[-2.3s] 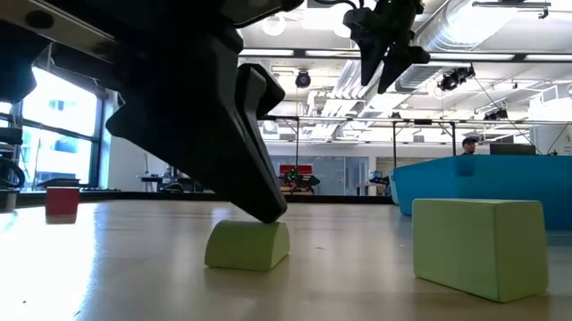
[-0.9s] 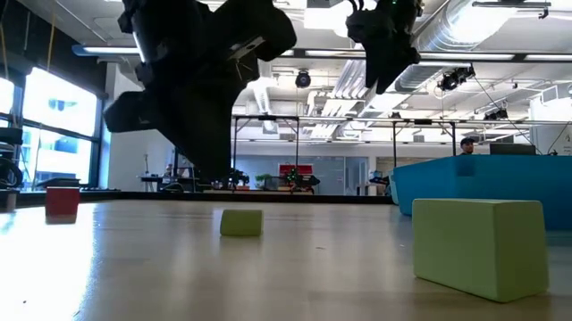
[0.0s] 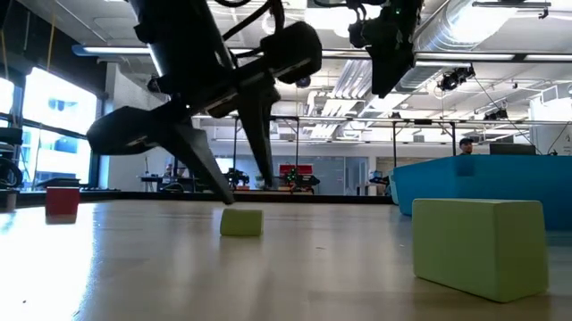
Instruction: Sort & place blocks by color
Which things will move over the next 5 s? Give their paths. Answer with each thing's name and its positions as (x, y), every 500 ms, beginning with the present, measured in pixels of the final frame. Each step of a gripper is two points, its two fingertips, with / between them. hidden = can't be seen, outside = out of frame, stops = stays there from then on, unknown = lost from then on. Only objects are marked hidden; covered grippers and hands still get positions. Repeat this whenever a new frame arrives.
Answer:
green half-cylinder block: (241, 223) (241, 223) (233, 222) (216, 220) (196, 217) (204, 209) (226, 170) hidden hidden hidden hidden
robot's left gripper: (252, 205)/(284, 193) (248, 210)/(280, 198) (248, 233)/(281, 221) (216, 237)/(248, 232) (198, 233)/(216, 234) (211, 219)/(223, 221) (250, 174)/(260, 174) (306, 82)/(315, 75) (319, 19)/(326, 9) (327, 5)/outside (327, 9)/outside
robot's right gripper: (376, 94)/(382, 98) (375, 94)/(382, 98) (376, 94)/(382, 98) (376, 94)/(383, 98) (376, 94)/(384, 98) (374, 83)/(383, 94) (372, 44)/(384, 66) outside/(381, 28) outside outside outside

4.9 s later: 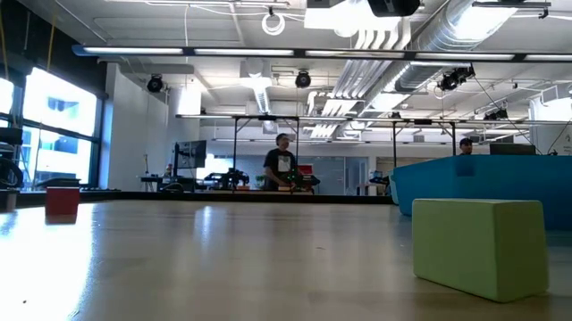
green half-cylinder block: hidden (372, 5) (476, 7) hidden hidden hidden hidden hidden hidden hidden hidden
robot's left gripper: (327, 8)/outside (319, 23)/(329, 9) (291, 60)/(304, 49) (230, 105)/(244, 101) (191, 118)/(205, 119) (146, 132)/(156, 140) (100, 155)/(105, 166) (106, 143)/(109, 150) (108, 145)/(117, 147) (77, 172)/(84, 176) (70, 186)/(78, 190)
robot's right gripper: outside (360, 0)/(364, 9) (547, 5)/(549, 13) outside outside outside outside outside outside outside outside

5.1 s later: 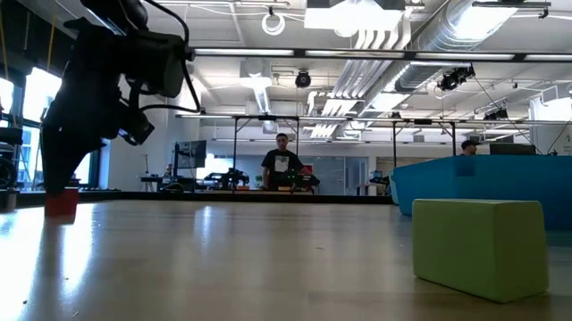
red cube block: (62, 202) (61, 202) (79, 179) (155, 106) (244, 22) (269, 12) (269, 26) (270, 26) (272, 24) (272, 27) (272, 37)
robot's left gripper: (64, 190)/(72, 195) (74, 196)/(78, 199) (92, 190)/(93, 186) (182, 122)/(184, 107) (262, 33)/(261, 17) (271, 29)/(269, 15) (270, 39)/(269, 27) (270, 37)/(269, 25) (271, 33)/(270, 21) (271, 37)/(271, 25) (270, 44)/(269, 28)
robot's right gripper: outside outside outside (433, 18)/(434, 37) (342, 28)/(343, 36) (296, 13)/(298, 17) (283, 18)/(285, 20) (279, 19)/(279, 23) (274, 18)/(274, 21) (268, 23)/(269, 25) (268, 29)/(269, 31)

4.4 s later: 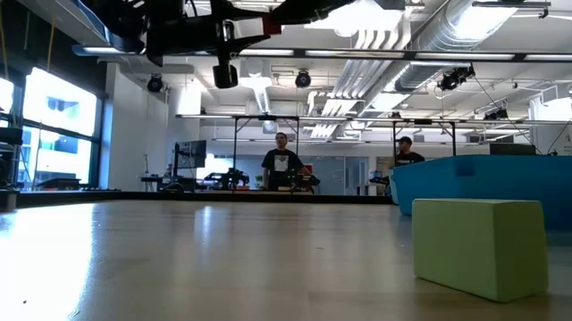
red cube block: (272, 25) (272, 35) (279, 53) (319, 95) (367, 125) (420, 155) hidden hidden hidden hidden hidden
robot's left gripper: (271, 36)/(271, 24) (270, 42)/(269, 28) (268, 59)/(269, 37) (263, 65)/(265, 45) (257, 81)/(263, 67) (257, 79)/(262, 71) (257, 78)/(262, 72) (257, 78)/(262, 73) (256, 85)/(261, 79) (253, 102)/(259, 92) (259, 112)/(266, 100)
robot's right gripper: (269, 19)/(270, 22) (267, 28)/(268, 29) (276, 47)/(277, 48) (313, 93)/(315, 92) (363, 122)/(368, 122) (411, 155)/(419, 155) (424, 167)/(432, 166) (416, 167)/(433, 166) (382, 135)/(397, 139) (349, 108)/(361, 118) (369, 73)/(373, 93)

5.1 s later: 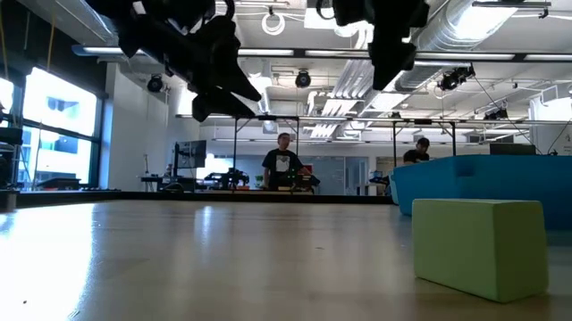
green rectangular block: (480, 248) (480, 248) (480, 248) (480, 248) (480, 248) (479, 248) (473, 246) (461, 240) (479, 160) (555, 74) hidden
robot's left gripper: (257, 116)/(265, 103) (252, 117)/(261, 100) (249, 112)/(258, 92) (238, 124)/(248, 106) (233, 129)/(242, 111) (229, 130)/(238, 113) (229, 131)/(237, 114) (226, 134)/(234, 117) (224, 135)/(233, 119) (227, 133)/(236, 116) (231, 129)/(240, 111)
robot's right gripper: (375, 68)/(377, 89) (403, 33)/(390, 61) outside outside (495, 66)/(403, 100) (509, 169)/(408, 177) (516, 213)/(413, 210) (481, 232)/(428, 228) (493, 167)/(460, 169) (561, 73)/(540, 78) outside

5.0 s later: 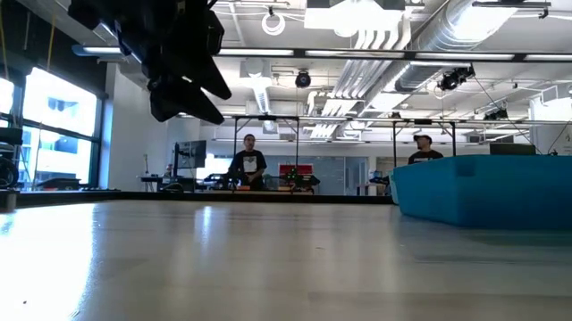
robot's left gripper: (232, 128)/(241, 110) (254, 104)/(263, 81) (237, 24)/outside (191, 31)/(190, 9) (160, 72)/(158, 57) (146, 86)/(139, 72) (137, 105)/(130, 97) (143, 106)/(142, 105) (147, 108)/(147, 107) stops
robot's right gripper: outside outside outside (471, 8)/(482, 36) (392, 8)/(411, 34) (369, 15)/(388, 38) (377, 8)/(392, 29) outside outside/(434, 0) outside/(466, 28) (508, 26)/(469, 56)

